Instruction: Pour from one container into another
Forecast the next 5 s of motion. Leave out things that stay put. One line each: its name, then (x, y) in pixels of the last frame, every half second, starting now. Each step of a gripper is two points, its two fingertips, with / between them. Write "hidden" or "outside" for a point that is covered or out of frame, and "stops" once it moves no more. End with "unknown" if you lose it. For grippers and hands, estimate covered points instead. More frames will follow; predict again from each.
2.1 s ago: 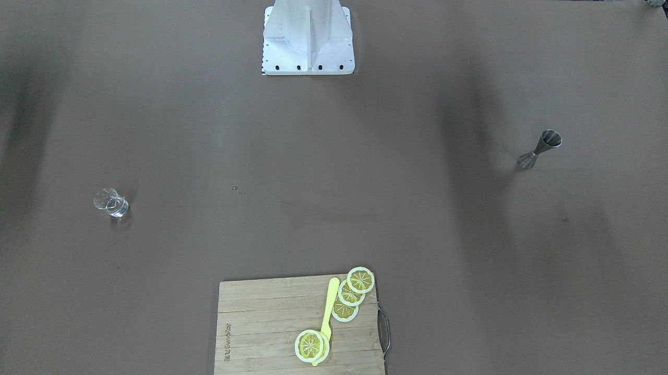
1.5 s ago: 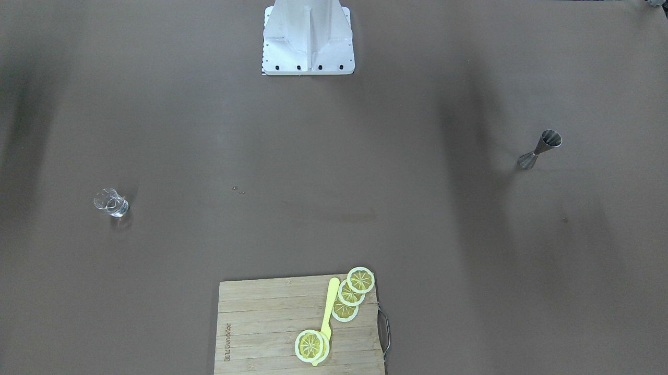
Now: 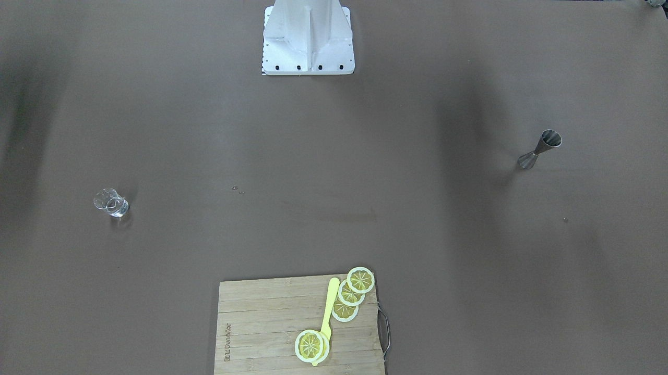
robot's left gripper: outside outside outside outside outside outside outside/(646, 125) outside/(630, 117) (656, 119)/(613, 116) (641, 120)/(601, 122) (631, 124)/(591, 126)
robot's right gripper: outside outside outside outside outside outside outside (38, 158)/outside (71, 160)/(32, 186) (95, 164)/(56, 188) (108, 182)/(71, 207)

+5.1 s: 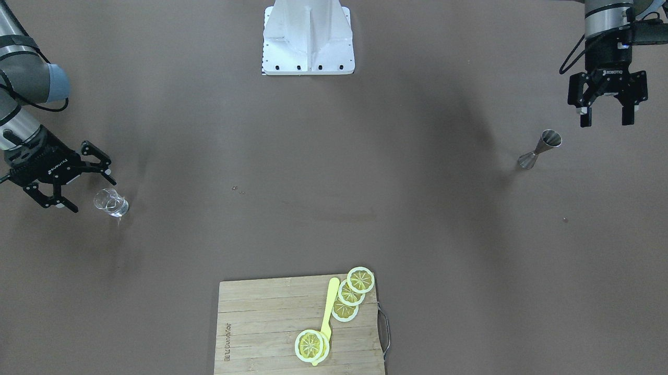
robot's left gripper: (628, 126)/(588, 127) (609, 132)/(570, 133) (594, 138)/(557, 140) (580, 145)/(544, 147) (572, 149)/(536, 151) (567, 156)/(532, 158) (561, 160)/(527, 163) stops
robot's right gripper: (113, 184)/(77, 209) (126, 187)/(91, 211) (128, 189)/(95, 215) (127, 188)/(95, 214) (129, 190)/(97, 215) (131, 191)/(100, 216) (133, 193)/(105, 216) (133, 194)/(108, 214) (132, 198)/(115, 212) (135, 197)/(119, 211) (128, 198)/(112, 214)

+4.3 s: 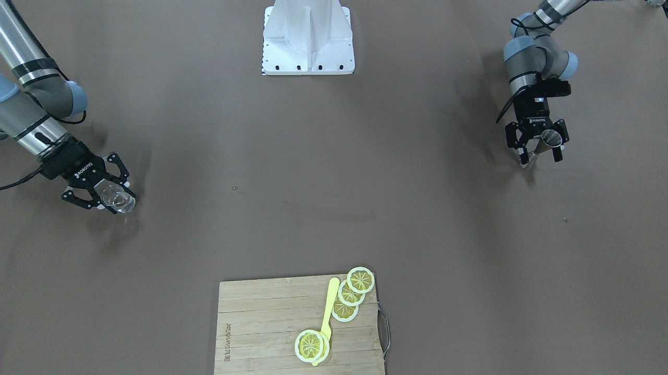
small clear glass cup: (116, 197) (115, 203) (115, 209) (120, 214) (131, 220) (143, 221) (157, 219) (163, 218) (156, 218) (164, 210) (180, 198)
steel double-cone jigger: (540, 150) (540, 150) (541, 150) (542, 149) (542, 146) (529, 143) (507, 140) (480, 138) (446, 135) (403, 147) (356, 165)
robot's left gripper: (558, 162)/(527, 164) (558, 162)/(527, 165) (554, 164)/(529, 166) (545, 167)/(538, 168) (545, 165)/(538, 165) (539, 161)/(532, 161) (513, 160)/(506, 160) (482, 153)/(475, 152) (442, 156)/(434, 153) (403, 163)/(396, 159) (354, 185)/(349, 180)
robot's right gripper: (133, 198)/(117, 212) (132, 196)/(116, 211) (130, 206)/(114, 222) (145, 213)/(128, 231) (156, 218)/(139, 236) (163, 217)/(146, 235) (178, 214)/(163, 232) (181, 215)/(165, 234) (172, 215)/(155, 233) (169, 208)/(154, 227) (191, 194)/(177, 213)

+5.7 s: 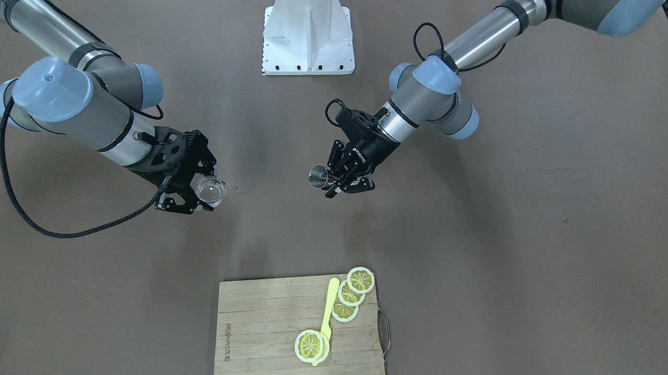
small clear glass cup: (210, 191) (220, 180) (230, 169) (233, 159) (236, 150) (239, 147) (243, 145) (246, 143) (248, 142) stops
steel double-cone jigger: (328, 180) (326, 173) (325, 165) (312, 164) (296, 164) (289, 163) (285, 161) (281, 160) (280, 155) stops
robot's left gripper: (327, 197)/(324, 191) (327, 189)/(325, 182) (324, 180)/(322, 173) (304, 179)/(302, 172) (293, 178)/(292, 171) (284, 180)/(283, 173) (279, 178)/(278, 172) (278, 175)/(276, 168) (274, 169)/(273, 162) stops
robot's right gripper: (221, 187)/(211, 208) (236, 181)/(228, 202) (240, 170)/(232, 190) (243, 158)/(236, 177) (242, 151)/(235, 170) (240, 140)/(235, 160) (244, 141)/(239, 159) (247, 142)/(243, 161) (246, 143)/(242, 162) (247, 141)/(244, 160) (247, 138)/(244, 157)

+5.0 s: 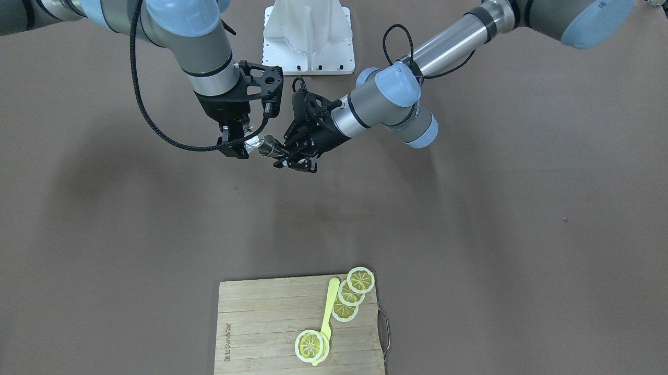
robot's right gripper: (247, 138)/(244, 157) (246, 136)/(243, 156) (247, 132)/(244, 151) (246, 130)/(243, 149) (247, 126)/(245, 145) stops

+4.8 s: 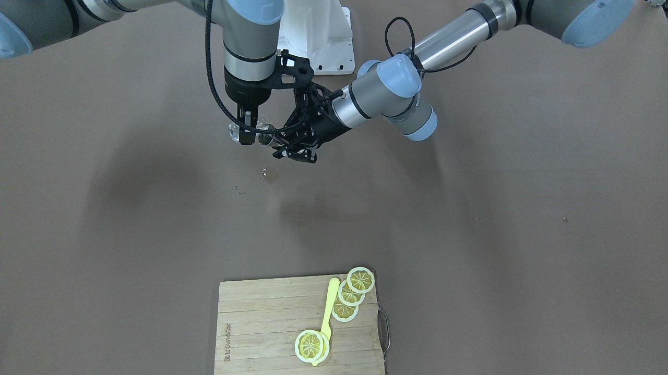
small clear glass cup: (247, 130) (246, 131) (245, 132) (246, 131) (234, 133) (204, 139) (160, 149) (100, 161) (65, 172) (36, 182) (17, 190)
steel double-cone jigger: (279, 140) (279, 140) (279, 139) (279, 136) (285, 131) (301, 125) (322, 123) (350, 126) (386, 140) (423, 155) (449, 166)
robot's left gripper: (275, 157)/(274, 150) (275, 156)/(274, 150) (275, 156)/(274, 150) (273, 155)/(273, 148) (277, 148)/(276, 141) (290, 145)/(289, 138) (313, 143)/(311, 136) (340, 147)/(337, 141) (360, 156)/(355, 150) (402, 179)/(394, 173) (453, 190)/(444, 186)
robot's right gripper: (246, 124)/(246, 143) (248, 124)/(247, 143) (245, 126)/(244, 146) (244, 131)/(242, 150) (243, 126)/(240, 144) (222, 133)/(215, 152) (166, 151)/(153, 169) (115, 162)/(98, 180) (73, 179)/(53, 197) (43, 188)/(22, 205) (31, 190)/(9, 206)

